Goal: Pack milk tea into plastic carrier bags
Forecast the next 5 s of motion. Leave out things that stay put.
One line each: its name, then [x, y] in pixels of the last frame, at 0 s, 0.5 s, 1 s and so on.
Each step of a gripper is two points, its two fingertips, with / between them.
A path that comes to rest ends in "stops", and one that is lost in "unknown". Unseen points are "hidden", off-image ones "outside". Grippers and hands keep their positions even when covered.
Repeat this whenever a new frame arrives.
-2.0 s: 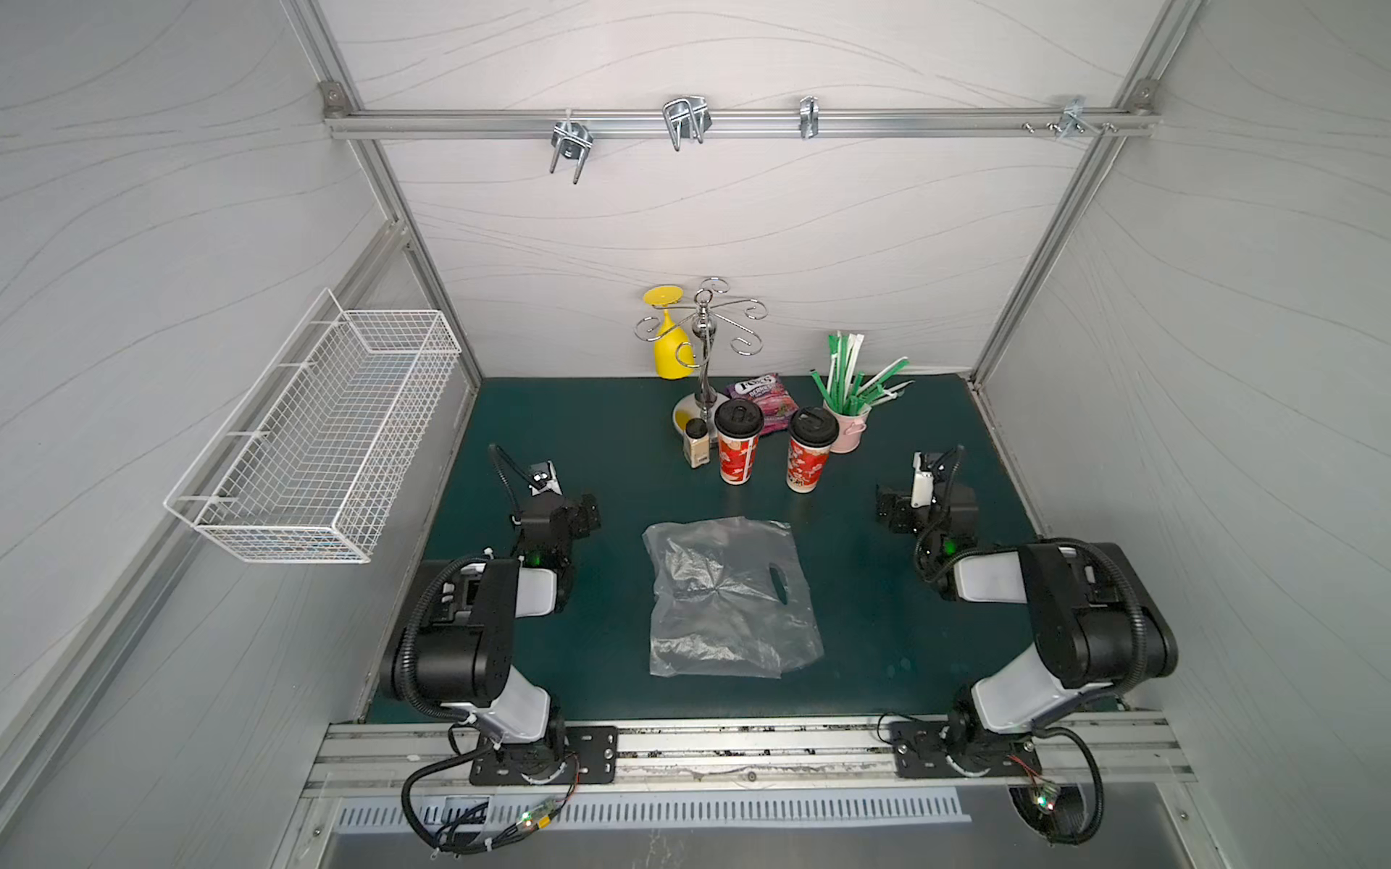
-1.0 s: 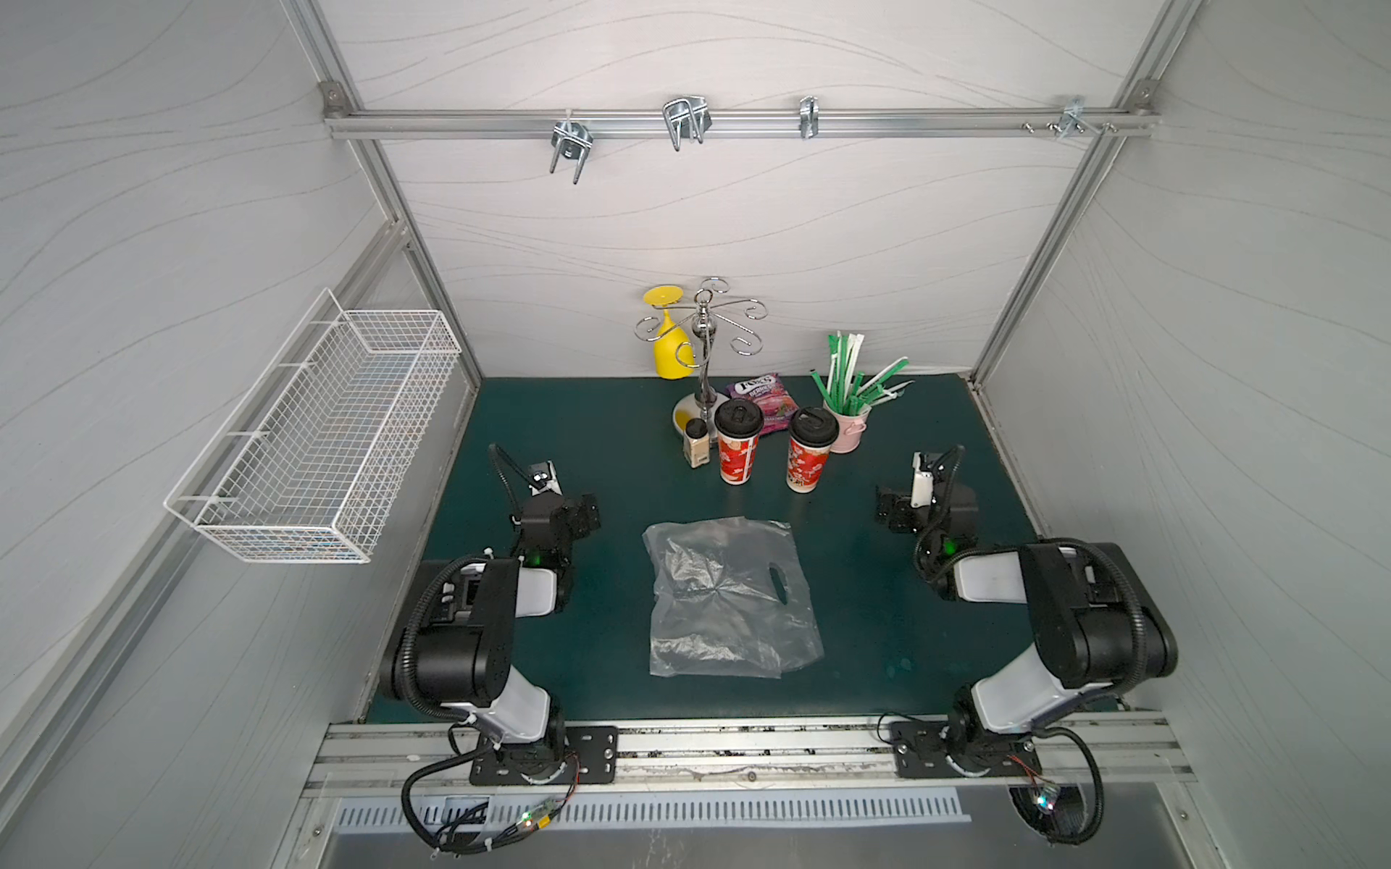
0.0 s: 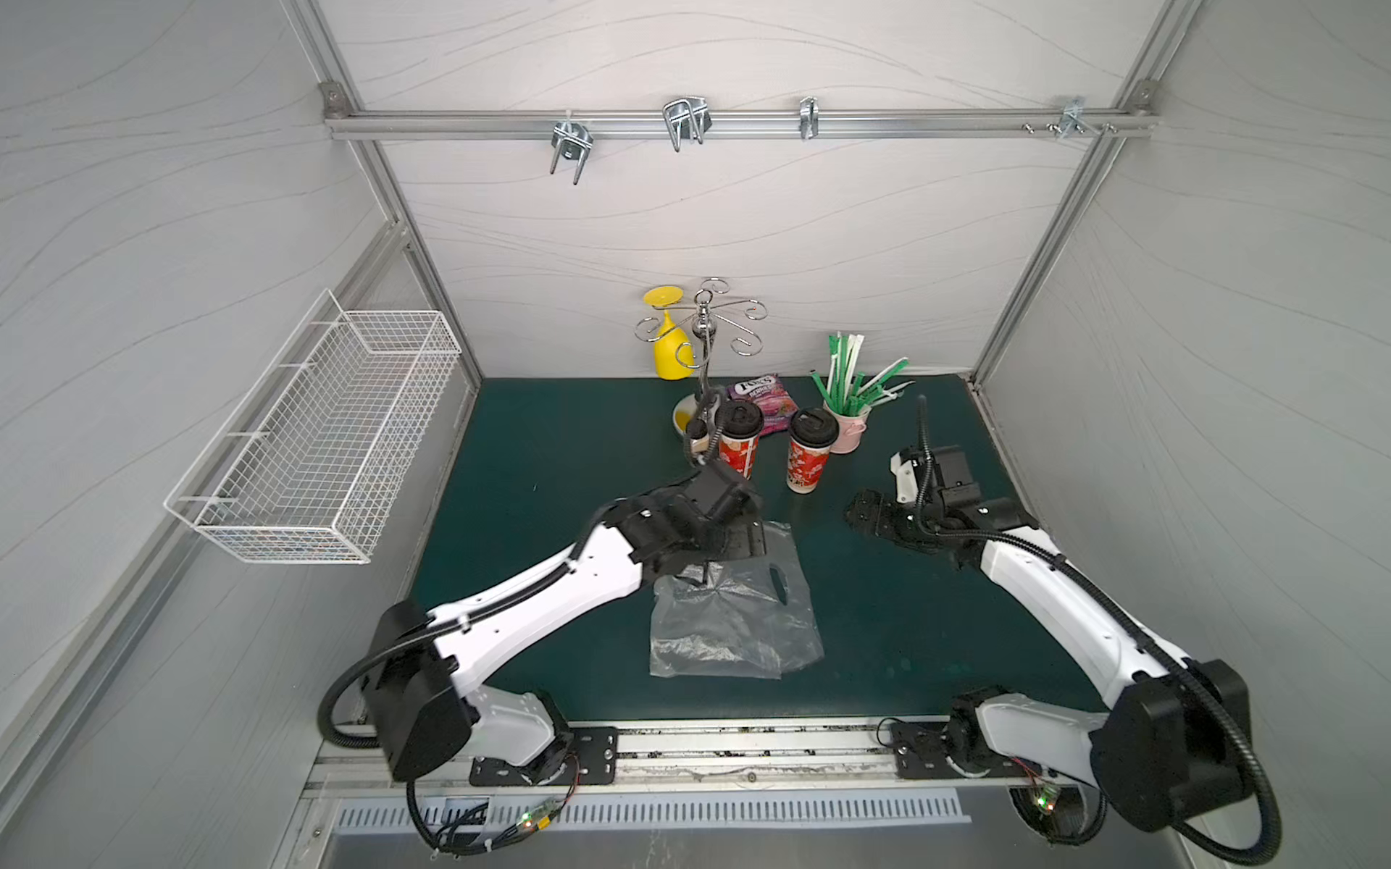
clear plastic carrier bag: [730, 597] [730, 597] [736, 597] [745, 595] [762, 584] [776, 563] [786, 559] [795, 533] [804, 544] [807, 559] [812, 554]
left gripper: [763, 528]/[761, 554] [786, 582]/[777, 579] [797, 595]/[785, 586] [798, 589]/[792, 585] [811, 561]/[807, 561] [819, 519]/[817, 524] [806, 506]/[804, 513] [783, 495]/[781, 501] [762, 484]/[761, 500] [759, 489]/[757, 513] [791, 501]/[786, 525]
right gripper: [854, 495]/[843, 519] [896, 512]/[885, 536] [901, 516]/[890, 539] [898, 515]/[887, 539] [868, 519]/[859, 537] [847, 528]/[843, 538] [843, 527]/[839, 535] [830, 521]/[829, 530] [808, 523]/[808, 531] [787, 528]/[787, 536] [791, 533]/[792, 541]

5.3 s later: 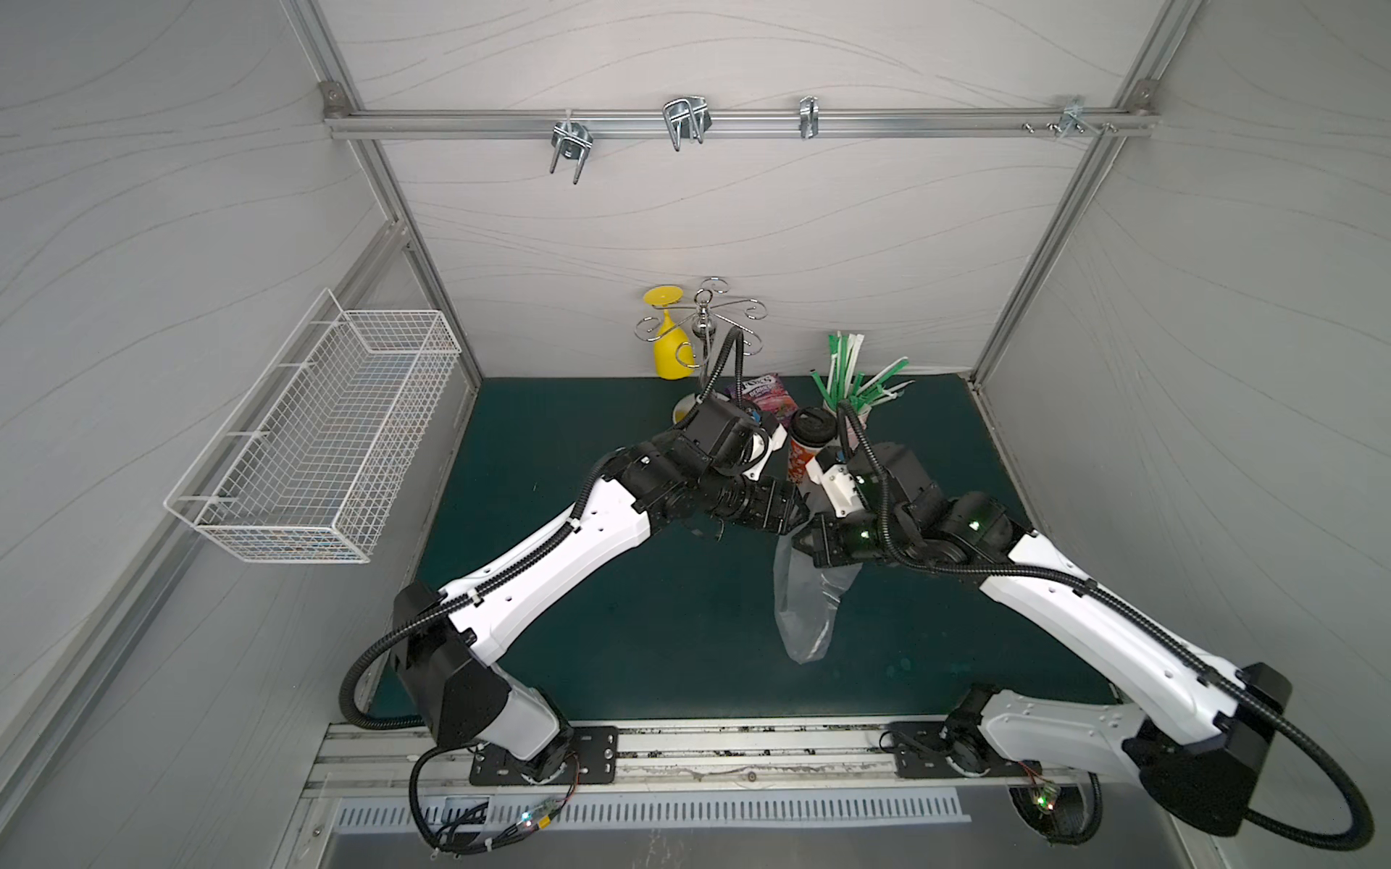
clear plastic carrier bag: [815, 552] [801, 543] [774, 538] [754, 537] [748, 534] [748, 531] [748, 530] [748, 530] [748, 528] stops
left gripper: [809, 506]/[802, 530] [787, 497]/[781, 511] [749, 504]/[748, 514] [730, 510]/[730, 519] [728, 508]/[728, 517] [728, 507]/[728, 516] [728, 506]/[728, 515] [728, 504]/[728, 513] stops
right gripper: [793, 537]/[796, 543] [801, 528]/[801, 537] [798, 523]/[799, 541] [814, 490]/[816, 517] [815, 448]/[819, 478] [798, 427]/[805, 459] stops

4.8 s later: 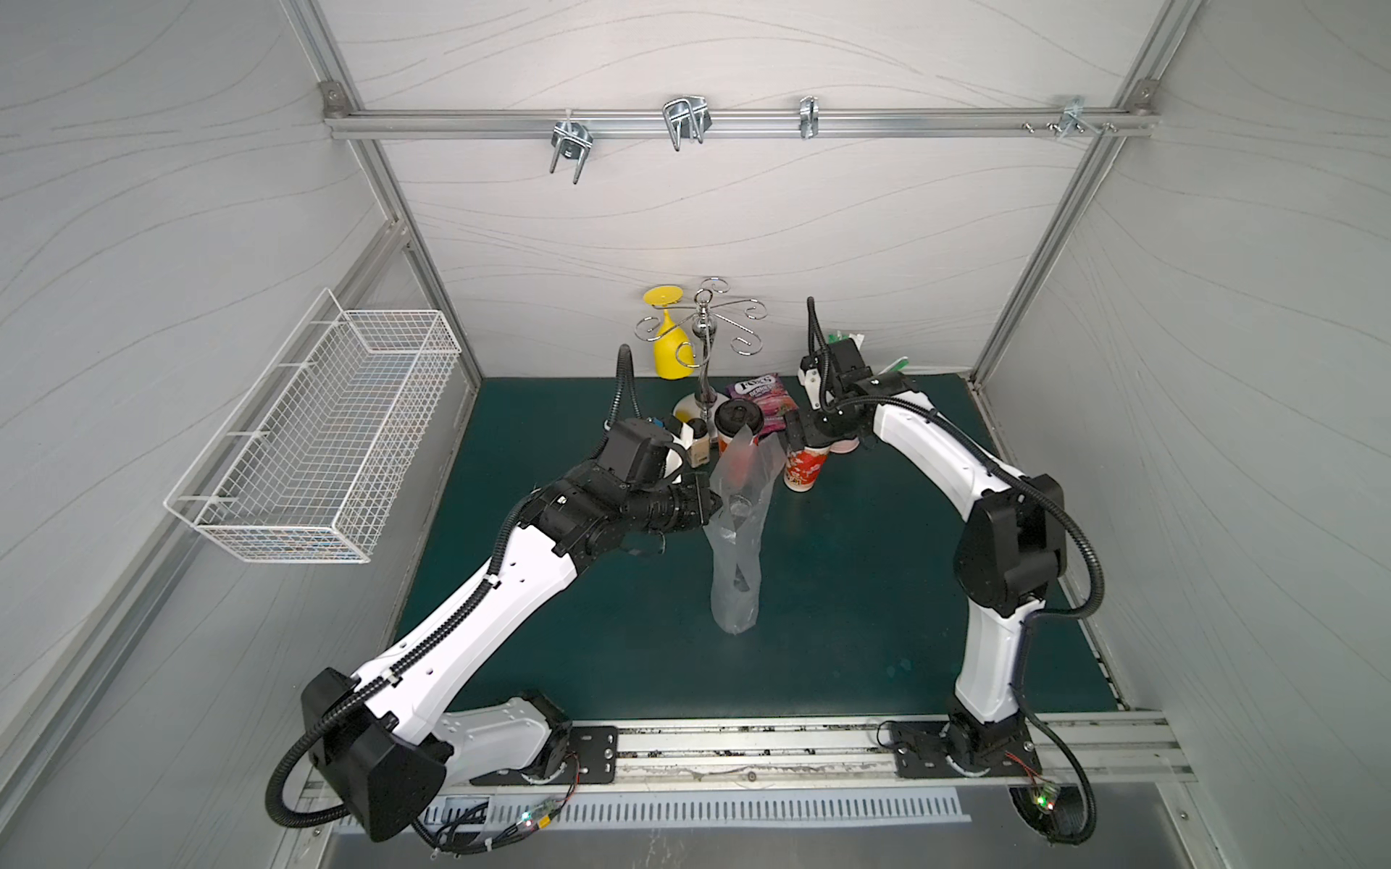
red milk tea cup with black lid: [809, 450] [815, 457] [812, 442] [766, 458] [752, 500] [745, 523] [734, 542] [730, 556] [727, 566] stops
left gripper: [722, 500]/[722, 508] [717, 495]/[717, 504] [717, 495]/[717, 504] [716, 496]/[716, 504] [706, 498]/[706, 506] [700, 498]/[700, 506] [693, 498]/[693, 504] [691, 498]/[691, 505] stops
right gripper: [785, 417]/[800, 448] [797, 422]/[813, 458] [804, 413]/[822, 466] [769, 424]/[795, 485] [743, 459]/[769, 516] [729, 483]/[758, 535] [712, 505]/[743, 550] [706, 517]/[736, 560] [702, 529]/[731, 568] [718, 516]/[745, 554] [764, 464]/[787, 505]

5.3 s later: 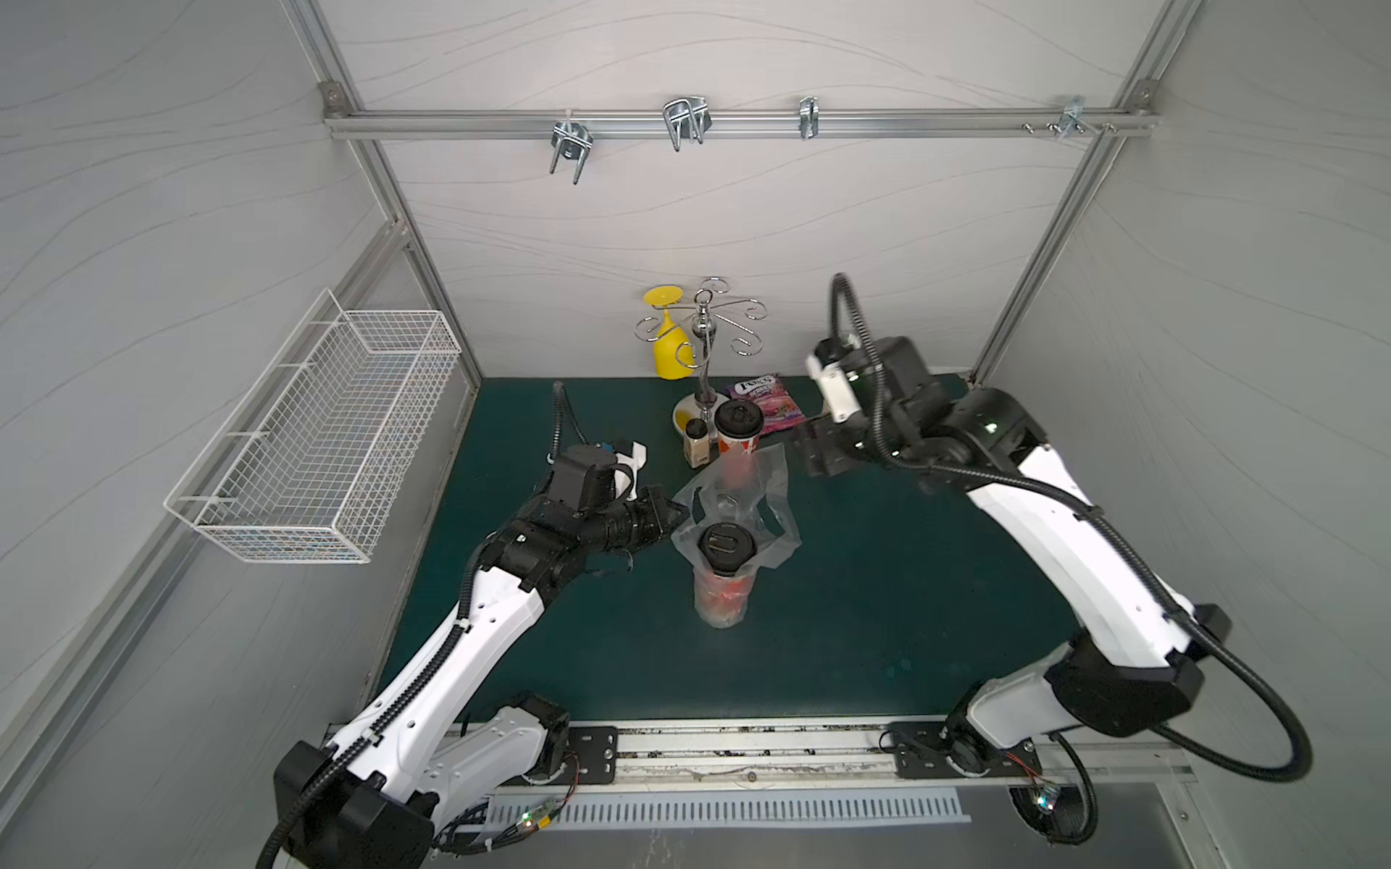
clear plastic carrier bag: [733, 530] [725, 531] [718, 532] [713, 532] [711, 532] [712, 531] [712, 530] [710, 530] stops
left gripper: [689, 511]/[689, 517] [684, 516]/[684, 522] [678, 521]/[678, 528] [673, 524]/[673, 530] [669, 524]/[669, 530] [668, 525]/[668, 532] [666, 526]/[666, 532] stops
right gripper: [791, 432]/[813, 476] [761, 421]/[778, 459] [731, 409]/[744, 443] [718, 405]/[731, 438] [715, 406]/[732, 439] [712, 405]/[731, 439] [711, 404]/[730, 439] [709, 405]/[729, 438] [706, 406]/[726, 437] [704, 411]/[724, 441] [698, 419]/[719, 450]

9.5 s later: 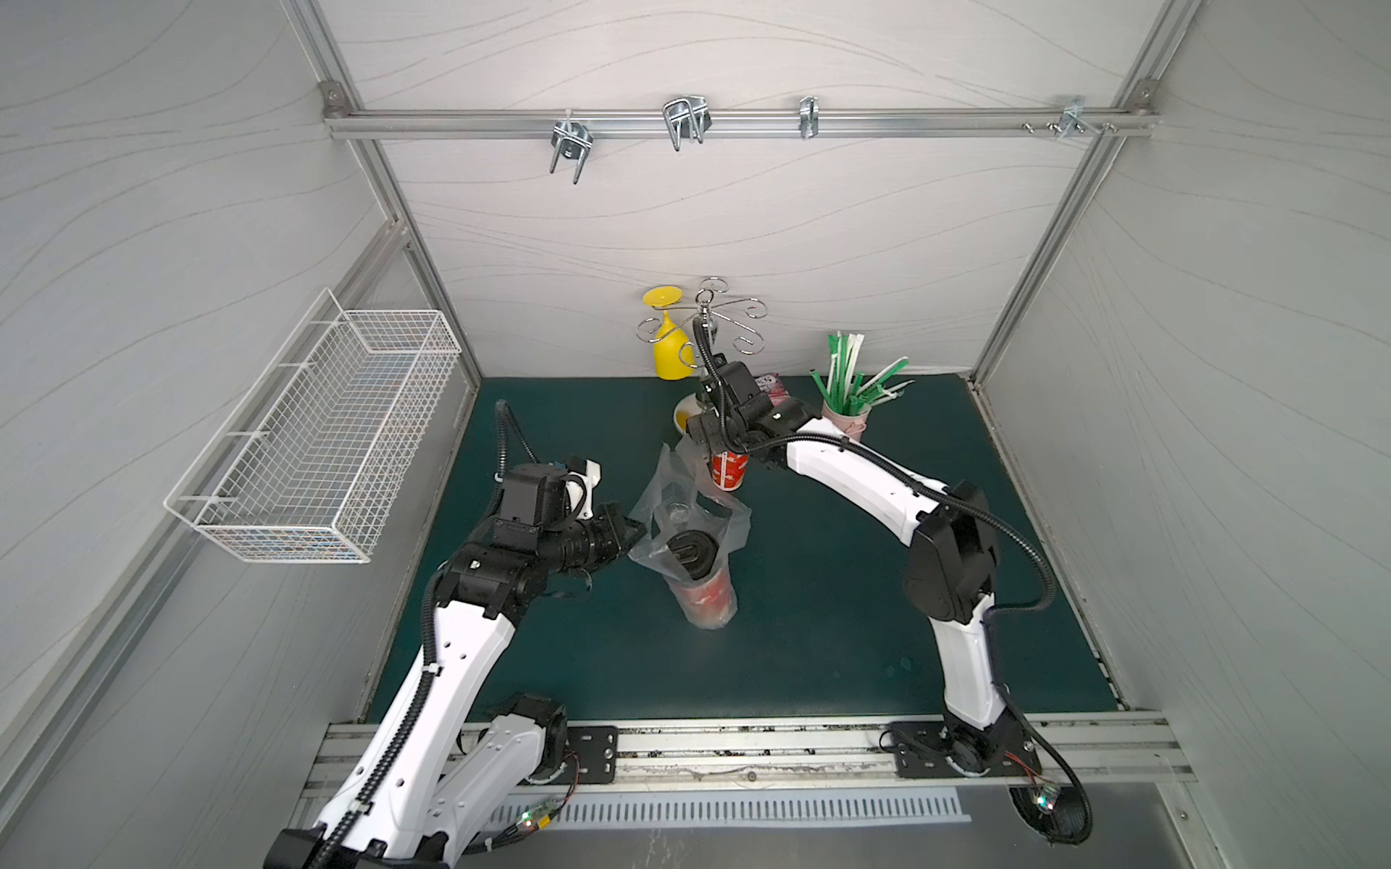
red milk tea cup with black lid: [726, 448] [726, 448] [726, 445] [724, 448] [724, 448] [724, 448] [723, 448] [724, 451] [755, 470] [778, 457] [729, 451]
right gripper: [691, 424]/[715, 454] [691, 424]/[715, 454] [689, 415]/[715, 443] [691, 428]/[717, 458] [691, 428]/[719, 458] [690, 430]/[719, 459] [689, 432]/[719, 461] [692, 434]/[722, 463] [732, 446]/[756, 481] [768, 431]/[791, 480] [719, 424]/[749, 478]

